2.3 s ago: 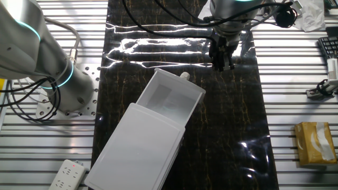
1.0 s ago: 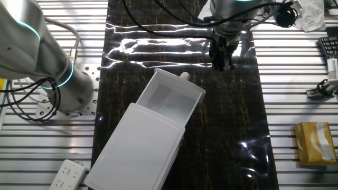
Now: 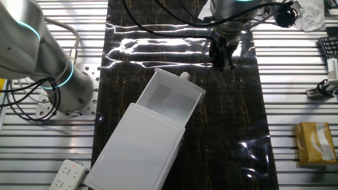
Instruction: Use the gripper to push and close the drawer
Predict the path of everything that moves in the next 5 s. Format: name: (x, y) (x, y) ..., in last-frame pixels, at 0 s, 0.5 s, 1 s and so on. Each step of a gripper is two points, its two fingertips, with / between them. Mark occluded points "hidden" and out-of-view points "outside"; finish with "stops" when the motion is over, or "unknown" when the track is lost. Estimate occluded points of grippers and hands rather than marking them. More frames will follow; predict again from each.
white plastic drawer: (160, 113) (160, 113) (160, 113) (160, 113) (160, 113) (160, 113) (160, 113) (158, 117) (157, 118) (156, 119) (155, 121)
gripper: (216, 68)/(216, 68) (216, 68)/(216, 68) (218, 62)/(218, 62) (218, 63)/(218, 63) (216, 71)/(216, 71) (211, 79)/(211, 79) (205, 87)/(205, 87) (201, 90)/(201, 90) (198, 93)/(198, 93) (196, 93)/(196, 93) (194, 95)/(194, 95)

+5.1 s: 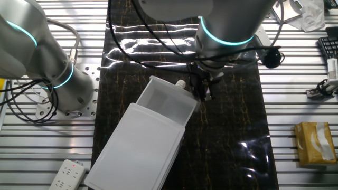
white plastic drawer: (155, 122) (153, 126) (149, 132) (146, 136) (145, 137) stops
gripper: (194, 95)/(194, 95) (190, 98)/(190, 98) (186, 103)/(186, 103) (181, 106)/(181, 106) (180, 107)/(180, 107) (181, 107)/(181, 107) (182, 108)/(182, 108) (187, 100)/(187, 100) stops

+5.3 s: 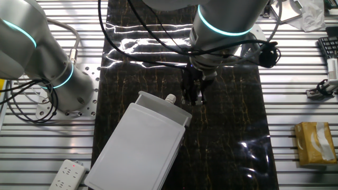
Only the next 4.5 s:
white plastic drawer: (145, 138) (145, 138) (145, 138) (144, 139) (142, 142) (140, 146) (138, 151) stops
gripper: (185, 101)/(185, 101) (185, 101)/(185, 101) (185, 104)/(185, 104) (184, 108)/(184, 108) (180, 111)/(180, 111) (177, 115)/(177, 115) (175, 119)/(175, 119) stops

